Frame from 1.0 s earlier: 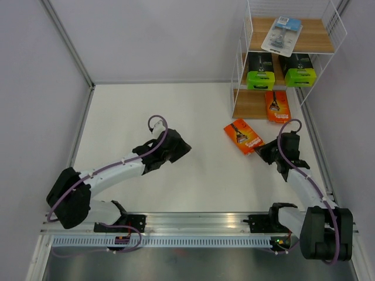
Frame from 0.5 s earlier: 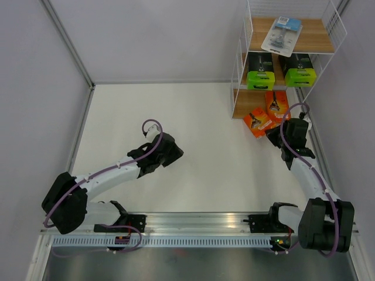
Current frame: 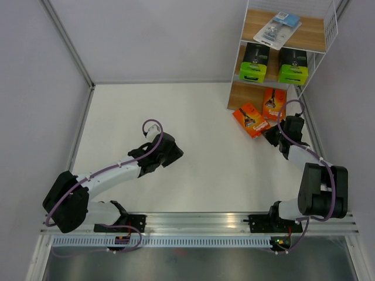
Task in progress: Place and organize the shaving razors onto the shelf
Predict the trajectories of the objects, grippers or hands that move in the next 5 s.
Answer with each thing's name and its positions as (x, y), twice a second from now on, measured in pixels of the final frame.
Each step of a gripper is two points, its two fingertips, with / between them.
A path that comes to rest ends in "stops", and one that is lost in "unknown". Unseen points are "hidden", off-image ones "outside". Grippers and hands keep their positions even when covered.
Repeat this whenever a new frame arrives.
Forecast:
orange razor pack: (251, 120) (258, 110) (263, 100) (251, 104) (245, 109) (251, 108) (246, 102) (244, 99) stops
robot's left gripper: (173, 158)/(182, 152) (176, 157)/(184, 151) (177, 157)/(185, 151) (177, 157)/(186, 151) (177, 156)/(186, 151) (174, 154)/(183, 149) (170, 152)/(179, 146) (175, 144)/(184, 139) (192, 122)/(202, 119) (211, 101)/(224, 103) (223, 87)/(235, 92)
robot's right gripper: (263, 132)/(263, 132) (267, 115)/(267, 115) (271, 96)/(271, 96) (259, 111)/(259, 111) (251, 122)/(251, 122) (252, 122)/(252, 122) (244, 117)/(244, 117) (242, 112)/(242, 113) (249, 113)/(244, 123) (259, 109)/(261, 122) (262, 120)/(269, 133)

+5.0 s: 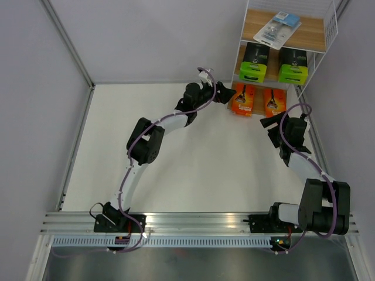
orange razor pack: (244, 100) (244, 100) (245, 101) (250, 106) stops
white wire shelf with wooden tiers: (277, 59) (277, 59) (279, 59) (284, 61) stops
green and black razor box: (255, 63) (255, 63) (258, 64) (264, 70) stops
green and black razor box: (294, 66) (294, 66) (296, 67) (300, 68) stops
blue and clear razor blister pack: (278, 30) (278, 30) (280, 32) (285, 35) stops
robot's left gripper: (224, 86)/(236, 91) (232, 85)/(239, 89) (236, 87)/(239, 89) (247, 98)/(250, 101) (247, 100)/(250, 103) (246, 93)/(250, 96) (243, 91)/(249, 94) (226, 98)/(238, 102) (189, 108)/(202, 107) (154, 135)/(169, 135) (129, 152)/(145, 152)
robot's right gripper: (262, 120)/(269, 133) (263, 123)/(271, 136) (267, 128)/(275, 142) (268, 129)/(277, 144) (267, 133)/(276, 147) (266, 135)/(275, 149) (264, 134)/(273, 149) (263, 132)/(273, 146) (272, 121)/(287, 132) (282, 115)/(302, 120) (246, 133)/(264, 129)

